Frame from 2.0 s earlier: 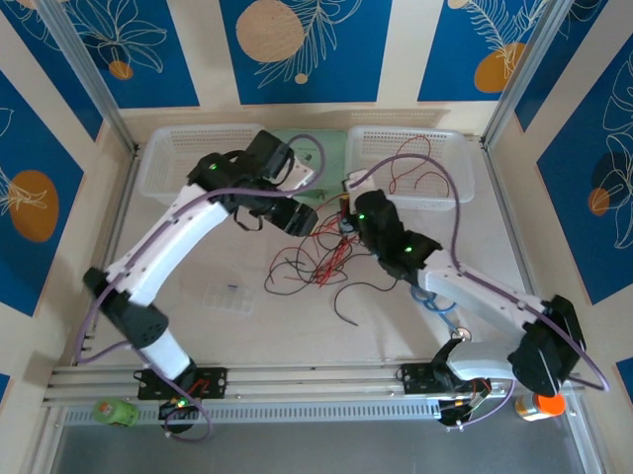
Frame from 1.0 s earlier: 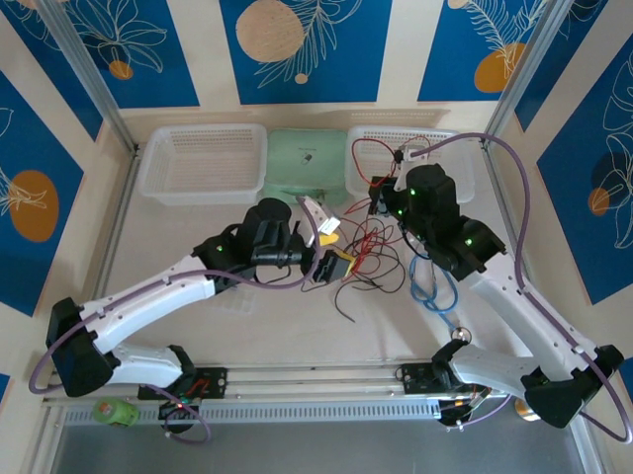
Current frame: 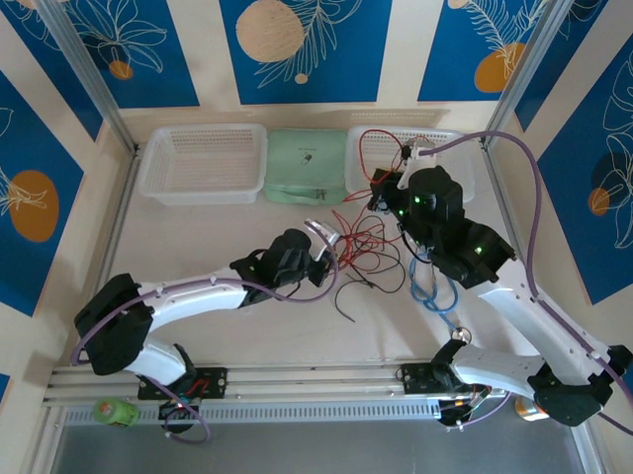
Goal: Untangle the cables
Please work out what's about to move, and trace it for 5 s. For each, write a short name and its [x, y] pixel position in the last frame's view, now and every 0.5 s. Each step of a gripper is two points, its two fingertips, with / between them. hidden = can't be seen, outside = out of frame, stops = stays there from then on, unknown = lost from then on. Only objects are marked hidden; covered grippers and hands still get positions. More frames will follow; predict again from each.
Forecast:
red cable: [374, 188] [411, 156] [438, 118] [415, 112] [400, 150] [402, 157] [404, 164] stops
red cable: [357, 242] [324, 250] [303, 252] [302, 252] [302, 252] [302, 252] [302, 252] [302, 252] [302, 252] [299, 248] [291, 238]
red cable: [354, 252] [326, 258] [310, 260] [310, 260] stops
red cable: [351, 260] [321, 268] [305, 272] stops
short black cable: [333, 262] [307, 259] [291, 259] [290, 259] [290, 259] [290, 259] [290, 259] [290, 259] [290, 259] [288, 256] [284, 250]
short black cable: [357, 265] [342, 270] [334, 274] stops
long black cable: [364, 267] [359, 263] [356, 263] [356, 263] [356, 263] [356, 263] [356, 263] [356, 263] [356, 263] [354, 263] [350, 263]
robot's left gripper: [335, 253]/[335, 254] [284, 255]/[284, 255] [261, 261]/[278, 262] [255, 244]/[283, 247] [252, 231]/[283, 236] [248, 228]/[282, 234] [247, 226]/[282, 233] [276, 243]/[297, 245] [270, 252]/[281, 250] [273, 249]/[273, 249] [273, 210]/[273, 210]
robot's right gripper: [381, 170]/[382, 170] [432, 143]/[433, 143] [465, 81]/[466, 82] [436, 86]/[437, 86] [425, 142]/[426, 142] [418, 165]/[429, 168] [418, 146]/[436, 151] [385, 178]/[404, 178] [357, 249]/[372, 248] [350, 249]/[364, 249] [315, 260]/[332, 258]

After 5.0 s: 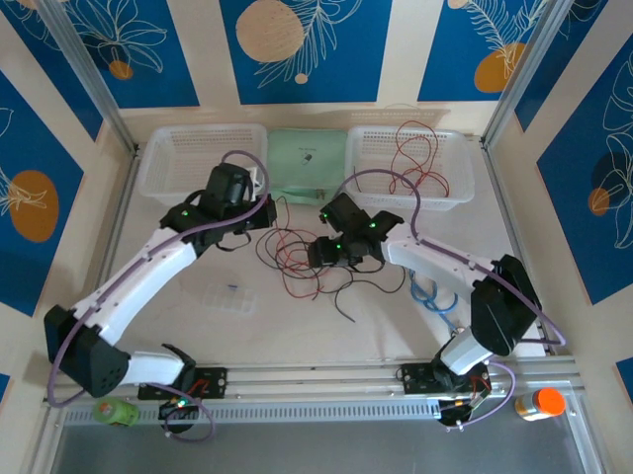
red cable: [291, 238] [298, 254] [300, 259] [302, 259] [302, 259] [306, 247] [300, 217] [294, 214] [294, 204] [282, 208] [277, 217]
red cable: [305, 260] [304, 266] [299, 266] [301, 268] [301, 268] [299, 262] [305, 243] [303, 243] [307, 242] stops
red cable: [305, 273] [305, 276] [305, 276] [305, 276] [305, 276] [301, 268] [313, 253] stops
short black cable: [284, 250] [287, 257] [289, 260] [289, 260] [289, 260] [292, 256] [301, 242] [297, 242] [300, 238] [297, 239] [294, 242]
robot's left gripper: [273, 210]/[273, 210] [273, 184]/[273, 184] [269, 180]/[273, 180] [304, 264]/[324, 265] [316, 266]/[335, 265] [330, 232]/[330, 232] [314, 191]/[314, 191] [306, 185]/[307, 185] [286, 170]/[287, 170] [267, 163]/[267, 163] [291, 178]/[292, 178]
robot's right gripper: [316, 260]/[333, 258] [296, 252]/[315, 243] [299, 222]/[318, 214] [346, 240]/[365, 237] [361, 242]/[380, 241] [367, 246]/[387, 247] [331, 247]/[347, 248] [313, 231]/[321, 230] [329, 243]/[330, 243] [338, 254]/[338, 254] [345, 221]/[363, 222]

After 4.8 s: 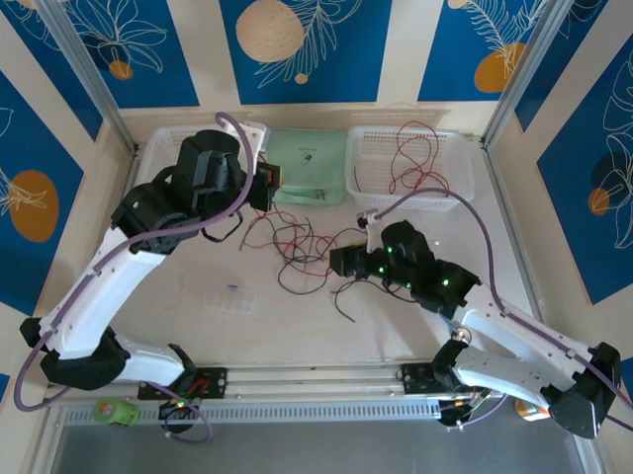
red cable: [268, 216] [291, 218] [288, 219] [291, 219] [303, 217] [316, 216] [324, 213] [324, 201] [353, 183] [371, 180] [384, 180]
red cable: [306, 247] [308, 247] [306, 248] [308, 249] [314, 250] [320, 252] [322, 265] stops
red cable: [315, 256] [315, 256] [315, 256] [318, 257] [325, 259] [331, 261] [347, 297] [353, 309] stops
short black cable: [294, 240] [295, 244] [294, 244] [296, 244] [302, 243] [307, 242] stops
short black cable: [345, 273] [345, 273] [345, 273] [346, 273] [348, 274] [350, 275] [351, 283] stops
robot's left gripper: [276, 169]/[276, 169] [299, 187]/[300, 188] [296, 185]/[296, 186] [295, 183]/[295, 183] [285, 179]/[286, 179] [283, 185]/[284, 185] [287, 197]/[287, 197] [285, 185]/[285, 185] [340, 173]/[340, 173] [390, 145]/[390, 145] [396, 149]/[397, 149]
robot's right gripper: [332, 251]/[349, 246] [333, 205]/[345, 218] [300, 226]/[313, 233] [295, 223]/[313, 214] [305, 209]/[305, 209] [341, 200]/[341, 200] [357, 219]/[357, 219] [361, 219]/[362, 219] [387, 194]/[393, 196] [399, 199]/[434, 208] [412, 234]/[447, 244]

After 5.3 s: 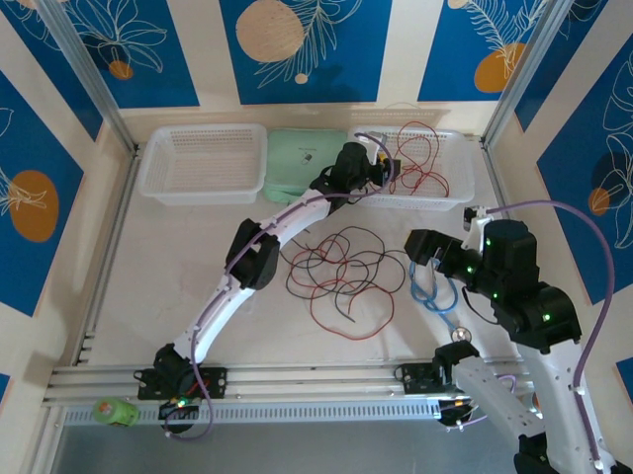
short black cable: [311, 241] [311, 241] [311, 241] [311, 241] [316, 210] [314, 188] [298, 175] [252, 155] [230, 169] [214, 180] [219, 180]
robot's left gripper: [385, 159]/[400, 163] [382, 140]/[409, 150] [353, 144]/[380, 157] [273, 185]/[304, 198] [279, 229]/[302, 241] [284, 235]/[305, 248] [240, 228]/[268, 236] [185, 226]/[218, 224] [175, 230]/[209, 227] [180, 231]/[215, 229] [198, 231]/[230, 233]
robot's right gripper: [412, 236]/[446, 247] [402, 247]/[433, 259] [359, 264]/[387, 273] [341, 242]/[352, 246] [345, 220]/[345, 220] [349, 169]/[350, 169] [328, 157]/[328, 157] [275, 132]/[275, 132] [243, 132]/[243, 132] [228, 170]/[237, 165] [232, 137]/[252, 128]

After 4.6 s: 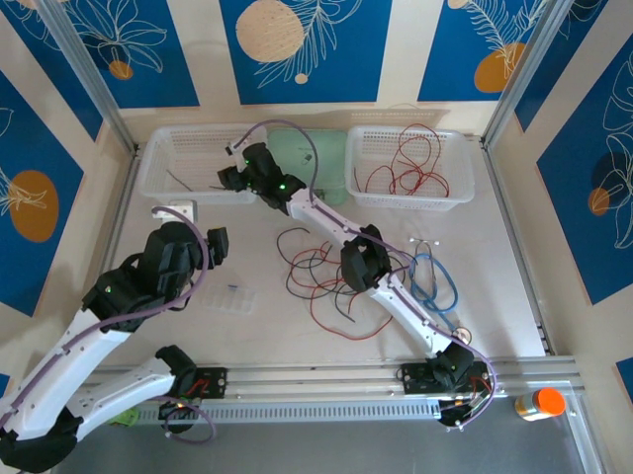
red cable: [322, 269] [322, 269] [322, 269] [322, 269] [325, 265] [328, 261] [328, 255] [323, 242] [323, 242] [322, 241] [314, 223]
red cable: [353, 310] [353, 310] [353, 310] [353, 310] [359, 299] [366, 287] [371, 276] stops
robot's left gripper: [180, 231]/[216, 229] [213, 231]/[243, 234] [271, 248]/[292, 254] [305, 292]/[316, 295] [301, 308]/[314, 310] [309, 291]/[310, 291] [313, 224]/[313, 224] [307, 205]/[308, 205] [307, 205]/[308, 205] [309, 205]/[309, 206] [293, 192]/[294, 193]
robot's right gripper: [224, 171]/[238, 163] [243, 123]/[265, 114] [322, 184]/[345, 180] [381, 241]/[400, 242] [387, 245]/[406, 248] [391, 246]/[409, 249] [400, 244]/[416, 250] [365, 237]/[379, 238] [363, 212]/[373, 231] [347, 205]/[351, 219] [372, 217]/[372, 217]

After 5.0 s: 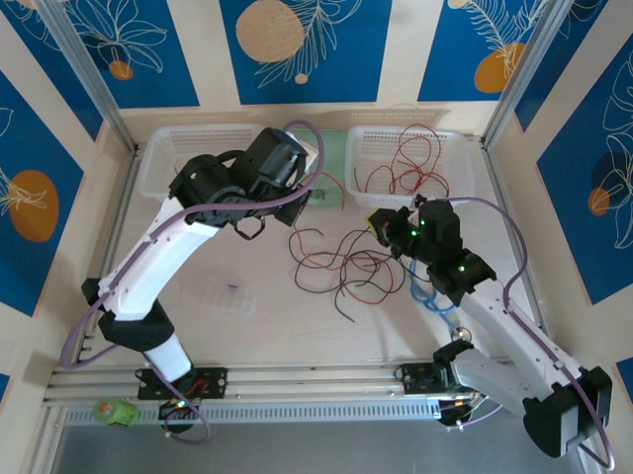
red cable: [316, 224] [282, 202] [247, 180] [229, 154] [364, 145] [396, 142] [395, 169] [391, 175] stops
short black cable: [362, 279] [356, 286] [350, 292] [341, 299] [337, 300] [338, 301] [347, 301] [358, 292] [378, 274] [365, 230] [312, 169]
robot's left gripper: [295, 193]/[295, 194] [282, 175]/[282, 175] [198, 142]/[198, 142] [193, 127]/[194, 127] [347, 109]/[347, 110] [379, 97]/[379, 97] [376, 147]/[378, 148] [366, 156]/[386, 171] [333, 109]/[370, 130] [243, 165]/[285, 176] [183, 210]/[227, 209]
robot's right gripper: [370, 216]/[370, 216] [390, 238]/[390, 238] [397, 276]/[397, 276] [387, 289]/[387, 289] [378, 293]/[378, 293] [379, 292]/[379, 292] [388, 299]/[388, 299] [393, 271]/[393, 271] [394, 252]/[394, 252] [373, 212]/[373, 212] [315, 138]/[315, 138]

